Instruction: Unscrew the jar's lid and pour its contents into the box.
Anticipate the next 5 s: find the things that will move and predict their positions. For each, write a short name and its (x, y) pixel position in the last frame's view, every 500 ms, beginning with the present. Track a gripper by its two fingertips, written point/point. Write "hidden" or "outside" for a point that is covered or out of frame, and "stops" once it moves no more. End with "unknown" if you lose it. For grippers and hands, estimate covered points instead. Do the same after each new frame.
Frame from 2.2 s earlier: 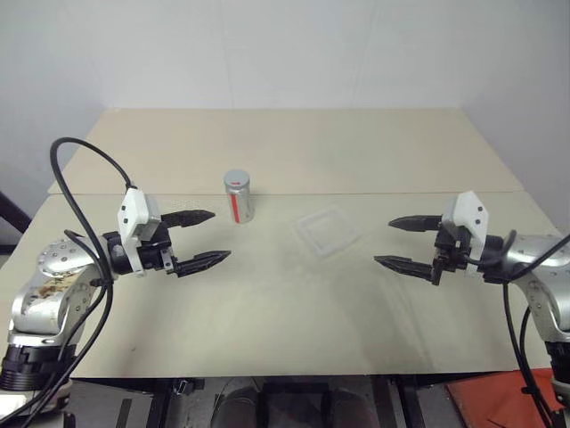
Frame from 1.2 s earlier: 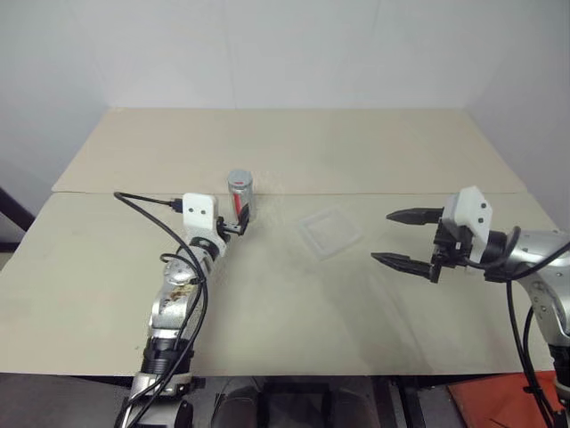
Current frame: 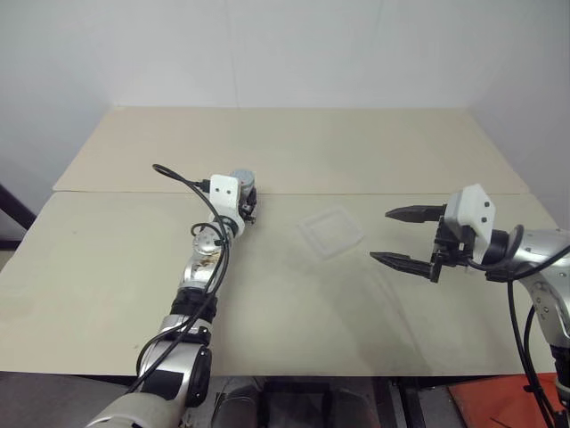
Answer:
silver jar with red stripe: (244, 198) (260, 208) (281, 222) (293, 231) (290, 230) (292, 242) (283, 246) (271, 237) (273, 229) (273, 228) (265, 229)
grey lid with red mark: (242, 179) (258, 187) (279, 199) (292, 205) (289, 204) (290, 218) (281, 222) (268, 214) (271, 206) (271, 205) (263, 207)
left gripper: (232, 187)/(255, 188) (254, 195)/(270, 203) (284, 206)/(291, 223) (301, 212)/(302, 235) (299, 210)/(301, 234) (305, 225)/(304, 250) (298, 230)/(296, 255) (284, 220)/(285, 243) (283, 211)/(287, 233) (283, 210)/(287, 232) (277, 211)/(281, 233)
right gripper: (385, 214)/(370, 254) (350, 204)/(334, 244) (307, 189)/(291, 230) (282, 181)/(267, 220) (282, 187)/(270, 217) (275, 204)/(279, 237) (260, 208)/(275, 244) (277, 190)/(280, 230) (278, 176)/(265, 216) (283, 170)/(264, 206) (312, 163)/(292, 198)

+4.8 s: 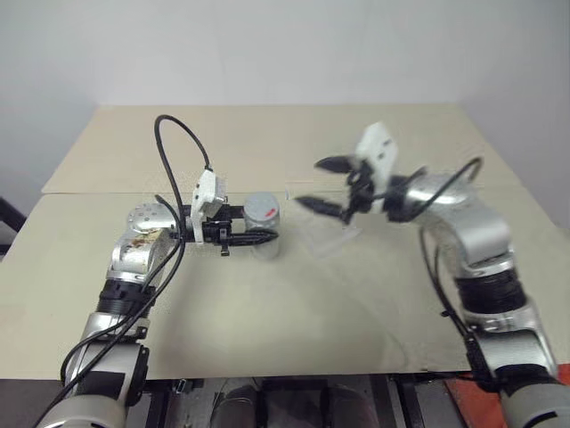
silver jar with red stripe: (264, 230) (268, 227) (276, 226) (275, 225) (268, 223) (273, 224) stops
grey lid with red mark: (261, 208) (265, 205) (273, 203) (272, 201) (266, 200) (272, 200) (275, 199) (273, 199) stops
left gripper: (275, 212)/(279, 235) (280, 210)/(284, 232) (286, 208)/(290, 230) (286, 206)/(290, 228) (280, 204)/(284, 227) (286, 205)/(289, 227) stops
right gripper: (314, 165)/(294, 199) (309, 160)/(290, 197) (277, 168)/(260, 205) (275, 170)/(258, 207) (306, 163)/(288, 198) (307, 157)/(289, 193) (265, 166)/(247, 203) (276, 170)/(258, 208) (301, 164)/(282, 199) (307, 155)/(287, 193) (285, 168)/(267, 205)

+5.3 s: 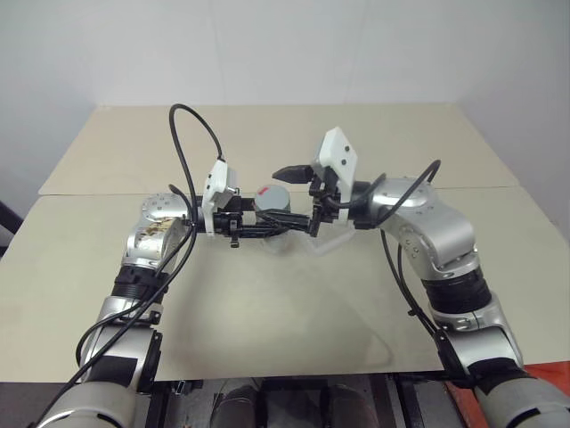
silver jar with red stripe: (274, 225) (273, 224) (273, 225) (274, 226) (275, 226) (274, 226) (272, 236) (266, 229) (268, 204) (303, 156) (335, 159)
grey lid with red mark: (272, 200) (271, 200) (270, 201) (272, 203) (273, 203) (272, 201) (311, 171) (378, 204) (405, 244) (410, 248) (413, 249)
left gripper: (286, 206)/(289, 228) (285, 205)/(288, 228) (285, 206)/(289, 228) (286, 208)/(290, 230) (287, 209)/(290, 231) (286, 208)/(290, 230) (284, 220)/(287, 242) (278, 216)/(282, 237) (278, 192)/(285, 213) (313, 148)/(323, 155) (349, 155)/(357, 159)
right gripper: (272, 176)/(255, 213) (289, 176)/(274, 213) (295, 178)/(281, 216) (281, 179)/(266, 219) (271, 181)/(256, 219) (269, 184)/(256, 216) (306, 157)/(294, 181) (375, 192)/(360, 208) (398, 223)/(378, 245) (380, 210)/(362, 240) (372, 202)/(354, 232)

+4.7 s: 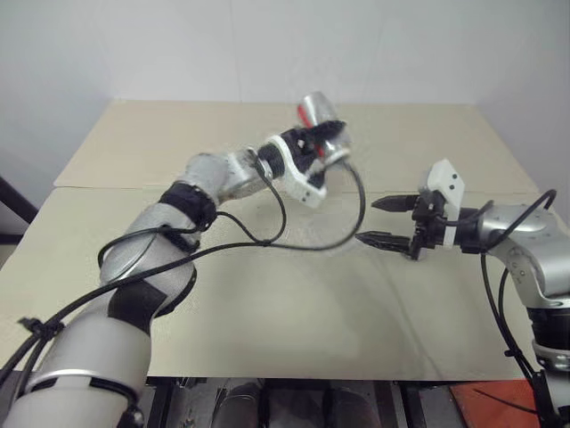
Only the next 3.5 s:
silver jar with red stripe: (324, 130) (343, 177) (296, 166) (258, 178) (248, 200) (248, 204) stops
left gripper: (336, 125)/(346, 123) (357, 176)/(363, 183) (298, 164)/(309, 155) (250, 171)/(271, 174) (240, 189)/(264, 196) (227, 203)/(260, 217) (215, 212)/(239, 241) (207, 208)/(221, 250)
right gripper: (370, 204)/(354, 235) (372, 201)/(354, 229) (372, 201)/(354, 230) (376, 201)/(359, 231) (378, 201)/(361, 232) (379, 204)/(361, 235) (383, 210)/(367, 243) (389, 211)/(373, 247)

